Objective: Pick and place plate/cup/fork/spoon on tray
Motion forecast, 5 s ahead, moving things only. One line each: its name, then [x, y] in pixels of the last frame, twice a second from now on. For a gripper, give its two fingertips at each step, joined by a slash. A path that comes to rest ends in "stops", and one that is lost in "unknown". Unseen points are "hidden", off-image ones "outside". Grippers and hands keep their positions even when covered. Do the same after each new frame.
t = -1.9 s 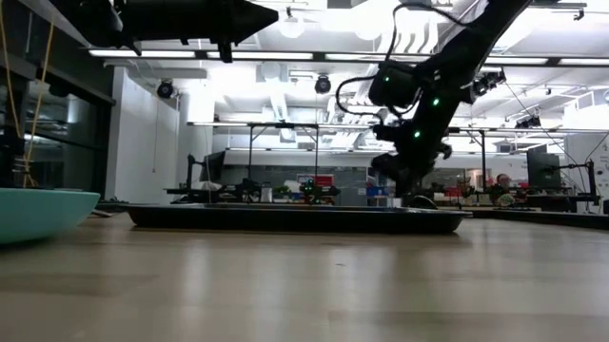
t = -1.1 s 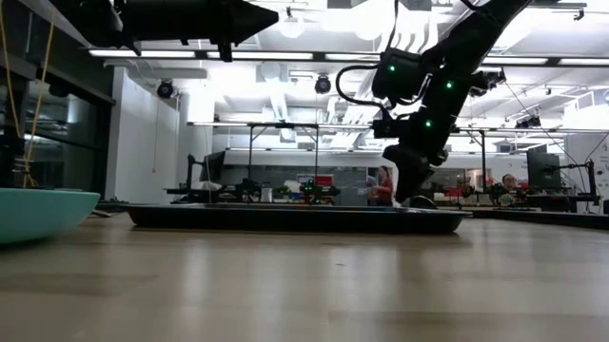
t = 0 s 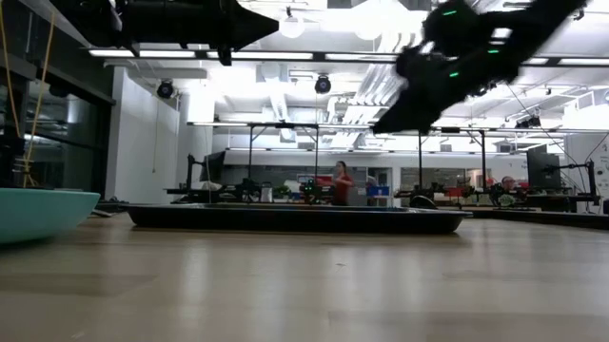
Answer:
robot's left gripper: [279, 26]/[279, 26] [278, 25]/[278, 25] [278, 27]/[278, 27] [249, 66]/[250, 65] [176, 137]/[184, 141] [137, 199]/[147, 204] [140, 211]/[147, 215] [150, 185]/[150, 185] [163, 185]/[165, 185] [147, 199]/[155, 203] [154, 200]/[163, 202]
robot's right gripper: [372, 134]/[372, 134] [412, 92]/[412, 92] [410, 87]/[410, 87] [412, 94]/[412, 94] [412, 101]/[412, 101] stops

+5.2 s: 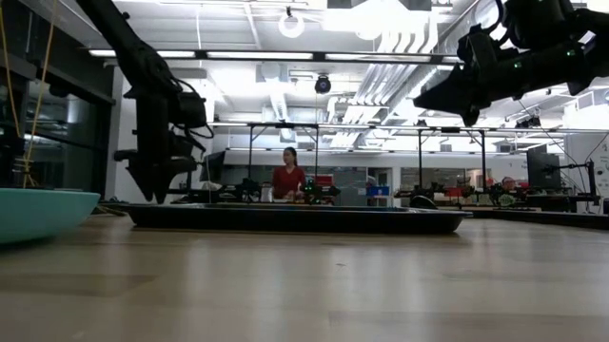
robot's left gripper: [150, 199]/[159, 202] [152, 210]/[160, 214] [147, 212]/[149, 213] [145, 212]/[147, 213] [141, 211]/[143, 212] [147, 200]/[147, 200] [159, 189]/[159, 189] [166, 185]/[166, 185] stops

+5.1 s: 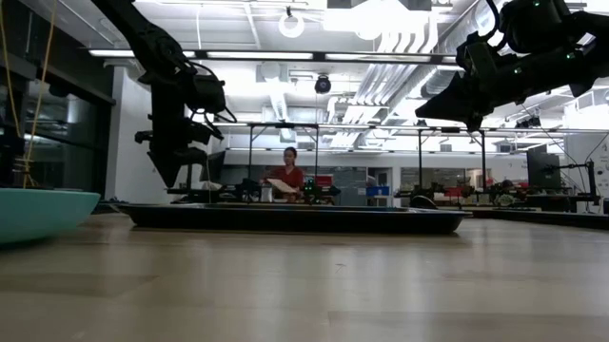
metal spoon with wooden handle: [144, 211] [144, 211] [144, 211] [144, 211] [144, 211] [144, 211] [144, 211] [144, 211] [147, 200] [169, 161] [218, 119]
robot's left gripper: [170, 185]/[170, 185] [170, 185]/[170, 185] [174, 185]/[174, 185] [183, 169]/[184, 169] [153, 193]/[159, 197] [151, 206]/[162, 211] [163, 214]/[171, 216] [150, 212]/[153, 214] [150, 208]/[151, 209] [167, 154]/[169, 155] [223, 122]/[224, 122]
robot's right gripper: [415, 114]/[415, 114] [415, 114]/[415, 114] [415, 112]/[415, 112] [410, 92]/[410, 92] [411, 98]/[411, 98] [412, 101]/[412, 101] [412, 100]/[412, 100] [412, 101]/[412, 101] [412, 104]/[412, 104] [412, 104]/[412, 104] [411, 98]/[411, 98]

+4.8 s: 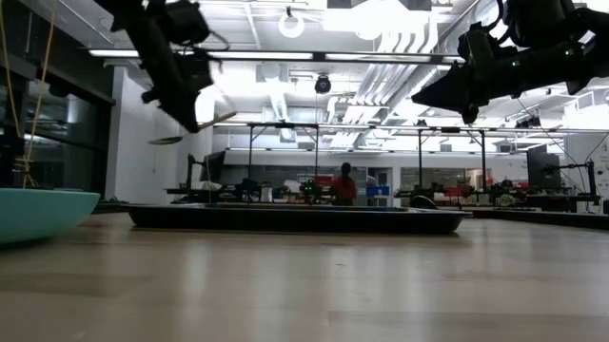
metal spoon with wooden handle: [193, 129] [255, 104] [284, 115] [313, 127] [320, 131] [332, 137] [340, 95] [332, 38] [325, 18] [321, 16] [318, 15]
robot's left gripper: [194, 131]/[195, 131] [254, 108]/[255, 108] [281, 123]/[282, 123] [311, 131]/[312, 132] [326, 129]/[327, 129] [328, 127]/[330, 127] [294, 99]/[302, 95] [272, 80]/[272, 60] [291, 50]/[288, 26] [292, 51]/[290, 29] [293, 40]/[292, 30]
robot's right gripper: [411, 100]/[412, 100] [410, 89]/[410, 89] [404, 76]/[405, 80] [365, 77]/[369, 99] [334, 87]/[339, 101] [337, 97]/[337, 99] [358, 82]/[359, 83] [358, 3]/[358, 5] outside outside outside

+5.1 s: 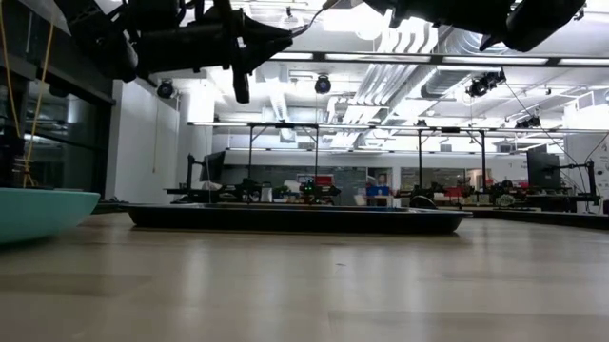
metal spoon with wooden handle: [318, 15] [324, 60] [331, 106] [336, 134] [339, 138] [342, 141] [360, 162] [359, 149] [376, 173] [388, 193] [381, 199]
robot's left gripper: [293, 39]/[293, 34] [289, 48]/[289, 48] [254, 95]/[254, 95] [296, 123]/[296, 123] [297, 120]/[297, 120] [295, 122]/[295, 122] [271, 117]/[274, 118] [240, 67]/[242, 66] [239, 56]/[240, 55] stops
robot's right gripper: outside [343, 4]/[346, 10] [384, 71]/[391, 78] [346, 126]/[352, 130] [329, 151]/[335, 152] [334, 151]/[335, 152] [358, 173]/[358, 173] [346, 149]/[347, 151] [373, 184]/[375, 185] [376, 198]/[378, 200] [359, 209]/[360, 211]

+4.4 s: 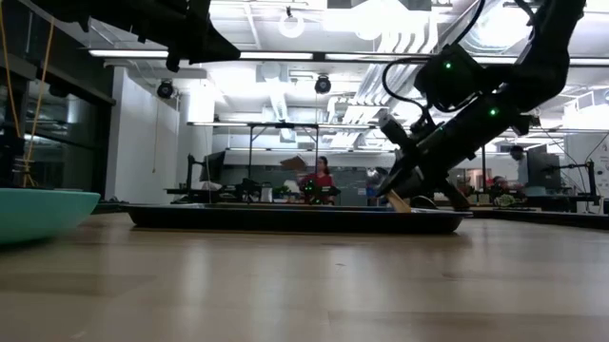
metal spoon with wooden handle: [389, 192] [382, 198] [375, 204] [372, 206] [372, 206] [372, 206] [361, 165] [351, 124] [345, 95] [343, 81] [345, 90]
black rectangular tray: [296, 218] [286, 218] [276, 218] [272, 218] stops
robot's left gripper: [239, 56]/[240, 55] [239, 57]/[240, 55] [240, 56]/[241, 54] [240, 56]/[241, 54] [240, 56]/[241, 54] [240, 56]/[241, 54] [243, 65]/[244, 64] [250, 92]/[252, 91] [291, 85]/[290, 77] [300, 61]/[295, 54] [300, 54]/[298, 50]
robot's right gripper: [377, 197]/[379, 198] [359, 209]/[360, 211] [361, 212]/[366, 217] [361, 212]/[366, 217] [362, 212]/[368, 217] [361, 211]/[367, 216] [358, 209]/[360, 210] [343, 137]/[344, 140] [332, 77]/[332, 81] [333, 78]/[333, 81] [335, 84]/[335, 87]

